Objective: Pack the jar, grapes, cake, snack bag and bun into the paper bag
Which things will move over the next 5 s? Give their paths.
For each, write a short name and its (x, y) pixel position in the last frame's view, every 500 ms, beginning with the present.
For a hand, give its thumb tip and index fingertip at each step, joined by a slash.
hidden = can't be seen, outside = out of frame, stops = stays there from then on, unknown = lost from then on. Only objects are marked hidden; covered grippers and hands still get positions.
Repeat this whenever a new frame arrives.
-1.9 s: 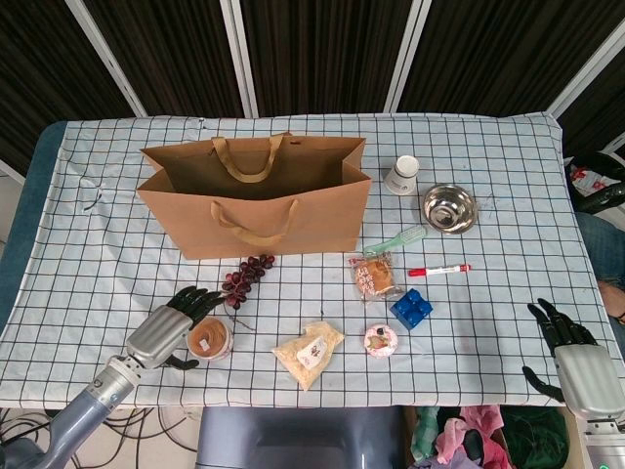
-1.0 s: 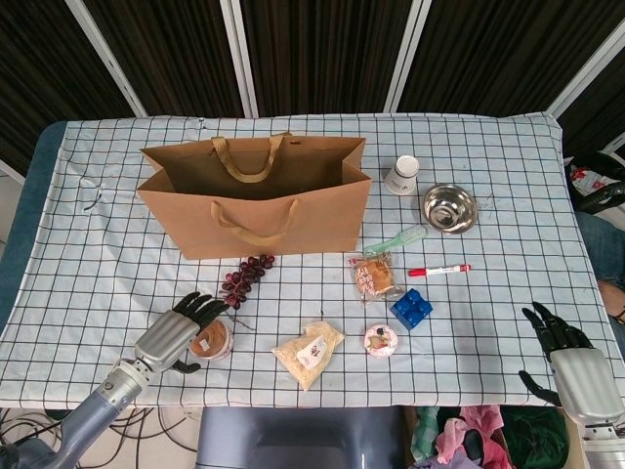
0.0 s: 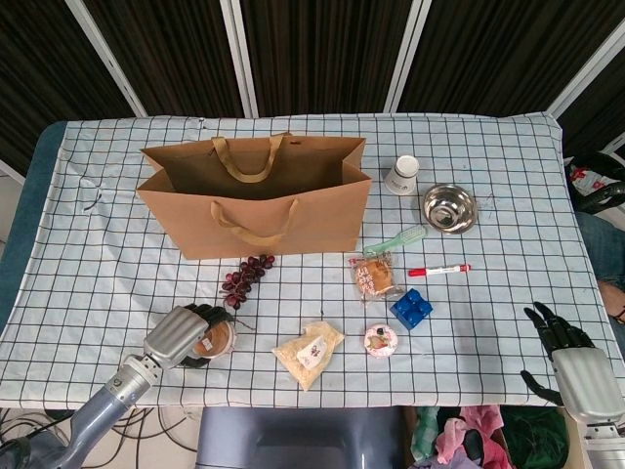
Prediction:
clear jar with brown contents: (213, 337) (187, 287) (175, 205) (217, 168) hidden hidden hidden hidden hidden hidden hidden
bunch of purple grapes: (245, 280) (245, 280) (245, 280) (245, 280) (245, 280) (245, 280) (245, 280) (245, 280) (245, 280) (245, 281) (237, 291)
left robot hand: (207, 360)/(233, 319) (186, 315)/(203, 262) (180, 240)/(188, 174) (219, 200)/(230, 136) (224, 191)/(232, 113) (154, 224)/(147, 148) (153, 349)/(155, 284) (212, 324)/(214, 261) (250, 315)/(258, 256) (258, 311)/(266, 261) (251, 299)/(254, 276)
right robot hand: (522, 371)/(524, 309) (525, 370)/(531, 307) (528, 370)/(532, 307) (539, 367)/(548, 304) (545, 364)/(556, 302) (547, 362)/(561, 298) (546, 360)/(561, 297) (549, 360)/(566, 297) stops

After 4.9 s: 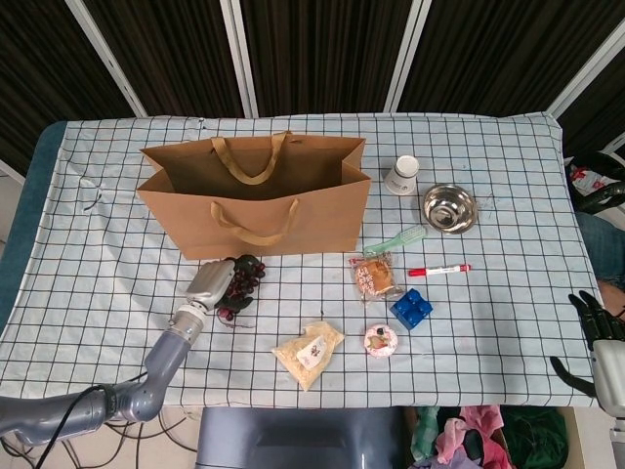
bunch of purple grapes: (238, 290) (233, 296) (223, 307) (223, 307) (222, 287) (223, 247) (228, 173) (229, 146) hidden hidden hidden
left robot hand: (252, 299)/(256, 274) (245, 299)/(248, 286) (235, 304)/(237, 296) (226, 304)/(230, 298) (216, 291)/(221, 286) (213, 252)/(218, 246) (218, 174)/(223, 165) (223, 147)/(228, 139) (221, 168)/(222, 114) (189, 204)/(186, 112) (111, 288)/(104, 214)
right robot hand: (551, 358)/(569, 295) (548, 358)/(567, 296) (548, 358)/(566, 296) (549, 358)/(568, 296) (550, 358)/(569, 295) (551, 358)/(570, 295) (557, 357)/(577, 295) (566, 355)/(588, 294) (565, 355)/(587, 294) (559, 357)/(579, 295) (525, 363)/(528, 300)

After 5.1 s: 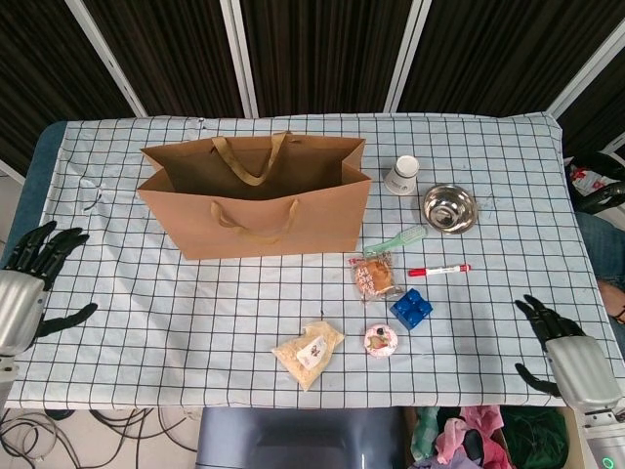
small pink cake: (381, 341) (381, 341) (381, 341) (381, 341) (382, 340) (410, 312) (429, 237) (377, 208) (323, 179) (293, 163) hidden
left robot hand: (97, 306)/(89, 236) (90, 337)/(77, 268) (92, 337)/(81, 269) (89, 334)/(77, 266) (89, 334)/(76, 266) (88, 334)/(75, 265) (88, 332)/(75, 264) stops
right robot hand: (517, 364)/(516, 301) (430, 377)/(400, 320) (381, 374)/(352, 324) (386, 364)/(359, 322) (385, 358)/(368, 323) (410, 332)/(399, 291) (424, 263)/(420, 214) (376, 234)/(364, 184) (322, 205)/(309, 155) (293, 188)/(280, 140) (301, 179)/(287, 119)

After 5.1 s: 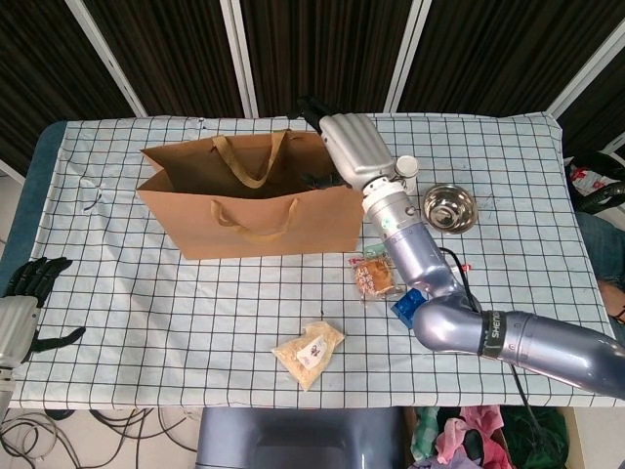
pale yellow snack bag: (309, 354) (309, 354) (309, 354) (309, 354) (308, 354) (307, 355) (304, 353) (324, 300) (328, 223) (280, 152) (271, 189)
right robot hand: (302, 177)/(288, 115) (349, 229)/(335, 158) (373, 342)/(343, 287) (339, 379)/(299, 338) (328, 374)/(287, 336) (319, 371)/(283, 336) (312, 365)/(285, 337) (330, 315)/(310, 278) (333, 241)/(317, 194) (292, 181)/(273, 123) (263, 177)/(249, 123)

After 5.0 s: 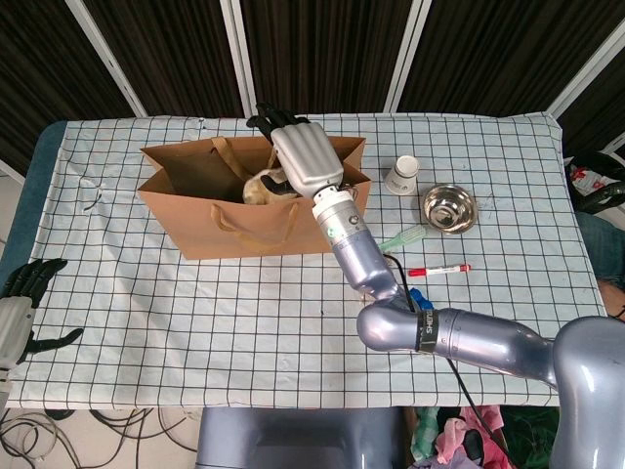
pale yellow snack bag: (270, 191) (276, 214) stops
bun in clear wrapper: (374, 277) (374, 277) (374, 277) (374, 277) (374, 277) (374, 277) (374, 277) (374, 278) (372, 278) (384, 249) (415, 188)
right robot hand: (262, 177)/(247, 123) (290, 181)/(272, 103) (393, 245)/(383, 173) (413, 307)/(399, 243) (383, 309)/(364, 255) (374, 309)/(351, 260) (382, 302)/(358, 255) (382, 298)/(361, 253) (376, 296)/(361, 255) (387, 271)/(380, 222) (415, 216)/(419, 153)

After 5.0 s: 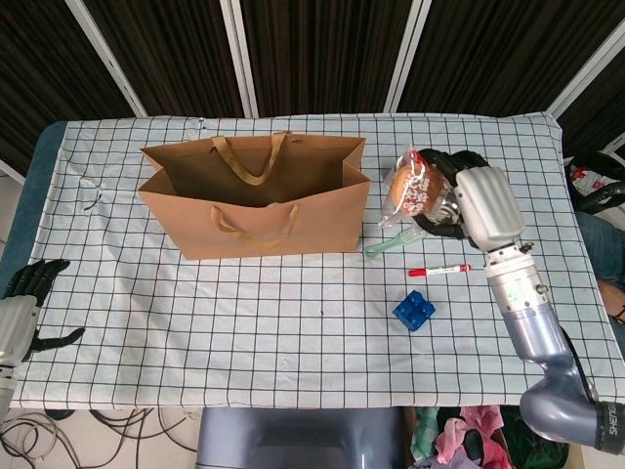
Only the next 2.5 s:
bun in clear wrapper: (415, 188) (328, 141) (267, 161) (283, 198) stops
left robot hand: (84, 329)/(69, 262) (83, 328)/(67, 261) (79, 327)/(61, 261) (76, 328)/(60, 261) (76, 328)/(60, 261) (72, 326)/(54, 258)
right robot hand: (415, 216)/(419, 153) (331, 171)/(326, 105) (273, 186)/(260, 126) (280, 184)/(269, 101) (341, 161)/(341, 69) (495, 247)/(497, 174)

